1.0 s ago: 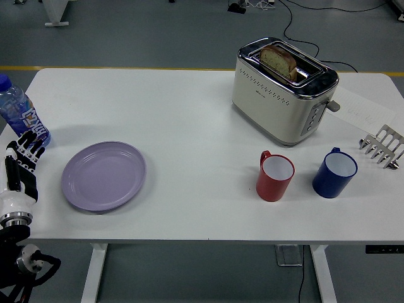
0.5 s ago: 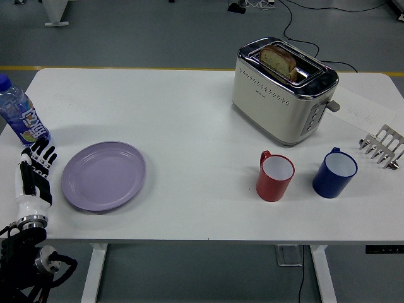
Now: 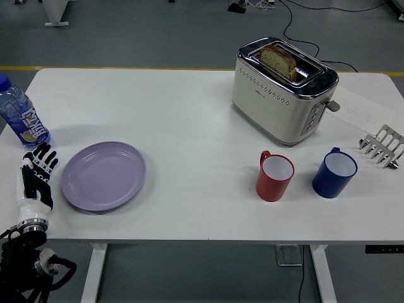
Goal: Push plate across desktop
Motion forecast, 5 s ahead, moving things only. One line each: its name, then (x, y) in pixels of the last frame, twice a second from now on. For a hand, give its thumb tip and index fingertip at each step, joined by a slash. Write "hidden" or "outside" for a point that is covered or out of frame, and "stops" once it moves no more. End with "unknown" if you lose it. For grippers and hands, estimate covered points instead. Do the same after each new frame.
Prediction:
purple plate: (104, 176) (104, 176) (104, 176) (110, 175) (122, 177) (131, 180) (140, 183) (151, 187) (163, 193) (174, 197) (183, 202)
black and white robot hand: (29, 154)/(45, 143) (32, 151)/(47, 140) (39, 150)/(54, 140) (53, 150)/(69, 140) (68, 150)/(85, 141) (78, 150)/(94, 142) (89, 151)/(106, 144) (102, 152)/(120, 146) (117, 153)/(136, 148) (131, 155)/(149, 152) (143, 158)/(161, 155)

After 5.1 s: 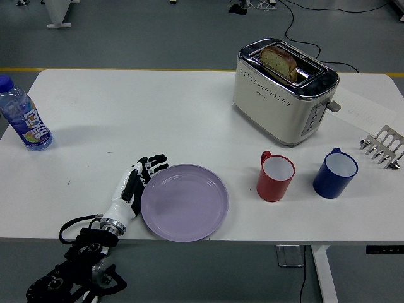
black and white robot hand: (145, 158)/(163, 155) (130, 142)/(149, 138) (112, 120)/(131, 115) (74, 109)/(95, 105) (28, 114)/(50, 109) (5, 120)/(24, 116) (0, 122)/(13, 118) (0, 123)/(11, 118) (0, 123)/(11, 116) (0, 130)/(2, 119) (0, 128)/(0, 118)

